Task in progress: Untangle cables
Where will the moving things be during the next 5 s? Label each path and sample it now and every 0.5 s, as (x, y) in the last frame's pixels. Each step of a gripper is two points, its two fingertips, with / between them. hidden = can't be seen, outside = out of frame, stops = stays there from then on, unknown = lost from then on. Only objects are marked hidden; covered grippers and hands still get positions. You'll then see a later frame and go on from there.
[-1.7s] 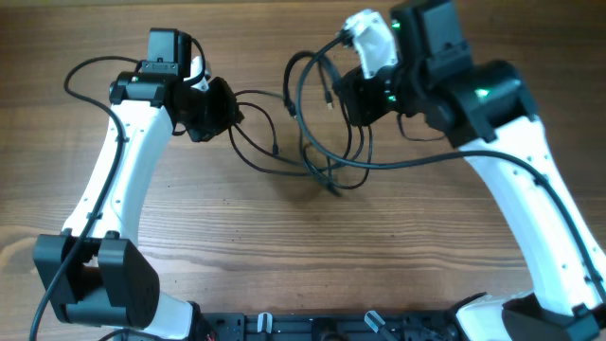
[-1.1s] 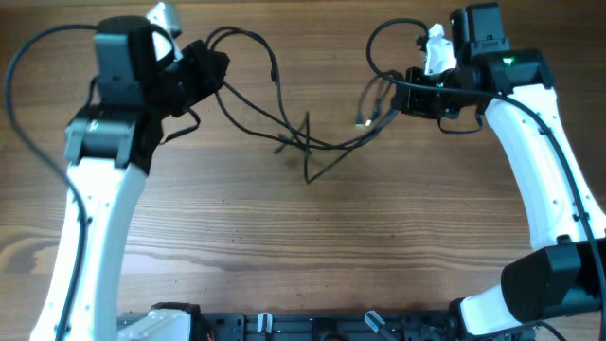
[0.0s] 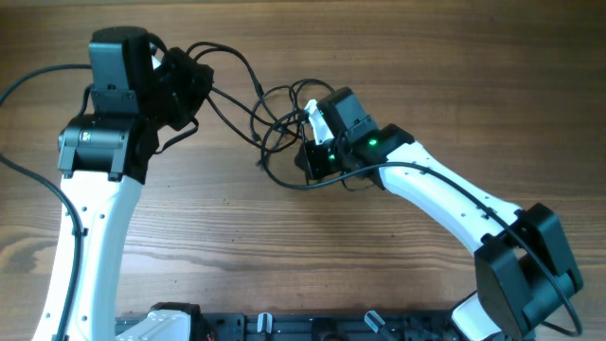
short black cable: (270, 118) (303, 110) (369, 109) (375, 105) (374, 100) (378, 99) (382, 99) (376, 72) (359, 100) (354, 103) (350, 109)
black USB cable: (251, 104) (263, 114) (259, 143) (268, 159) (268, 159) (268, 160) (267, 161) (268, 161) (268, 171) stops
black cable with large plugs: (270, 123) (295, 119) (315, 135) (321, 140) (322, 140) (324, 141) (326, 142) (319, 130) (314, 152) stops
robot's left gripper: (209, 71)/(209, 71) (211, 98)/(211, 98) (190, 124)/(190, 124) (215, 117)/(241, 106) (252, 98)/(290, 95) (287, 108)/(328, 105) (356, 107)/(386, 124) (335, 98)/(335, 98) (284, 148)/(285, 148) (258, 163)/(258, 163) (260, 191)/(260, 191)
robot's right gripper: (299, 162)/(305, 160) (334, 81)/(335, 81) outside (409, 36)/(410, 36) (398, 37)/(398, 37) (397, 38)/(397, 38) (440, 19)/(440, 19) (455, 29)/(455, 30) (438, 49)/(439, 49) (415, 60)/(416, 60) (410, 63)/(410, 64)

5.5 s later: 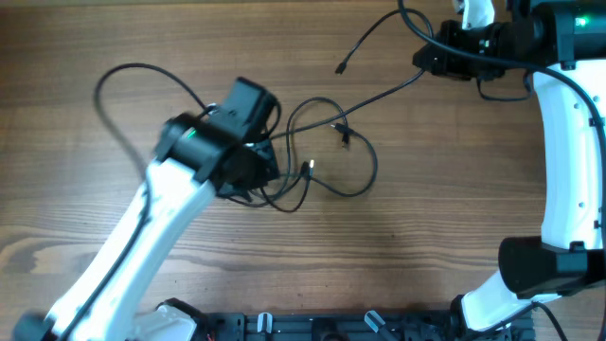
short black cable: (348, 106) (352, 116) (355, 118) (343, 114) (331, 110) (332, 118) (341, 134) (330, 130) hidden (571, 112) (549, 118)
black cable with large plugs: (315, 153) (316, 152) (322, 166) (314, 158) (306, 150) (311, 152) (325, 159) stops
robot's left gripper: (259, 175)/(259, 175) (268, 190)/(268, 190) (281, 167)/(282, 167) (285, 135)/(286, 135) (335, 100)/(335, 100) (340, 79)/(340, 79) (255, 139)/(265, 112) (248, 140)/(261, 113) (242, 138)/(267, 114) (239, 136)/(274, 104) (241, 135)/(277, 102)
robot's right gripper: (417, 61)/(417, 61) (417, 64)/(418, 64) (416, 65)/(416, 65) (415, 77)/(448, 85) (376, 79)/(401, 69) (348, 94)/(351, 89) (372, 138)/(373, 138) (321, 144)/(322, 144) outside (578, 56)/(578, 56) (566, 34)/(586, 61)

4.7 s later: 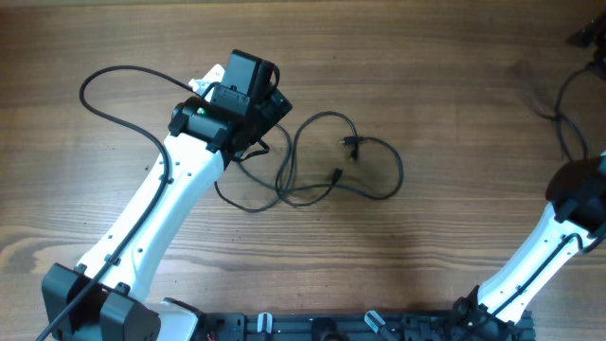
short black cable: (565, 116) (534, 119) (506, 123) stops
black USB cable: (271, 169) (271, 169) (271, 169) (271, 169) (271, 169) (271, 169) (270, 169) (269, 167) (272, 170) (296, 131) (332, 76)
black cable with large plugs: (328, 161) (328, 161) (328, 161) (328, 161) (328, 161) (328, 161) (328, 161) (328, 161) (328, 160) (330, 141) (335, 111)
robot's left gripper: (241, 134)/(276, 102) (242, 128)/(279, 103) (205, 145)/(253, 129) (206, 177)/(238, 167) (205, 176)/(235, 162) (90, 145)/(116, 106) (87, 162)/(117, 115) stops
robot's right gripper: (571, 38)/(590, 62) (512, 26)/(534, 46) (441, 27)/(471, 40) (434, 28)/(464, 40) (402, 35)/(433, 43) (252, 114)/(280, 110) (227, 150)/(239, 151) (244, 94)/(255, 93) (207, 147)/(234, 146) (240, 123)/(241, 123) outside

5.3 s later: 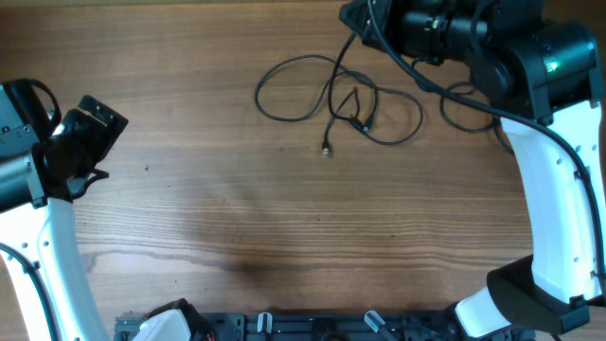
black USB cable: (346, 71) (437, 52) (595, 102) (561, 110) (553, 110) stops
black cable with large plugs: (339, 99) (339, 99) (339, 99) (339, 99) (339, 99) (339, 99) (339, 99) (337, 96) (378, 82) (474, 99) (536, 137)
robot's right gripper: (343, 17)/(343, 17) outside outside (570, 53)/(588, 81) (398, 31)/(431, 28) (348, 71)/(366, 53) (345, 72)/(354, 62) (350, 72)/(350, 72) outside outside outside

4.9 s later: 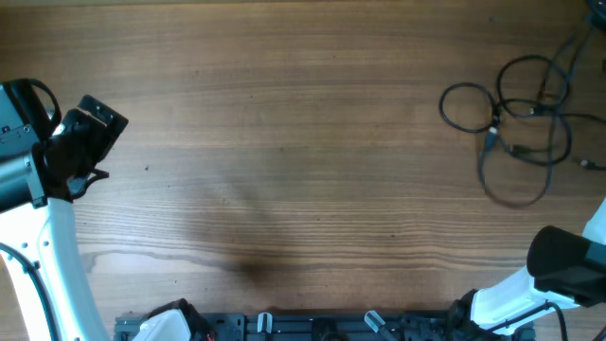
black cable with large plugs: (535, 137) (542, 137) (549, 137) stops
robot's left gripper: (87, 162)/(117, 116) (87, 162)/(117, 116) (87, 162)/(117, 116) (87, 162)/(117, 116) (87, 162)/(117, 116) (87, 162)/(117, 116) (87, 162)/(117, 116) (87, 162)/(117, 116) (87, 162)/(117, 116) (87, 162)/(117, 116) (110, 134)/(160, 113)
robot's right gripper: outside (468, 11)/(518, 23) (461, 60)/(521, 65) (463, 61)/(525, 68) (479, 45)/(544, 50) (469, 90)/(531, 90) (452, 148)/(513, 141) (434, 175)/(486, 169) stops

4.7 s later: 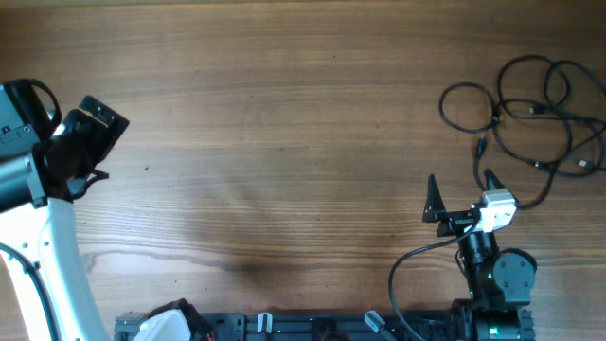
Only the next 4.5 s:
robot's left gripper: (87, 162)/(119, 116) (132, 161)/(183, 153) (156, 176)/(204, 174) (161, 182)/(210, 180) stops

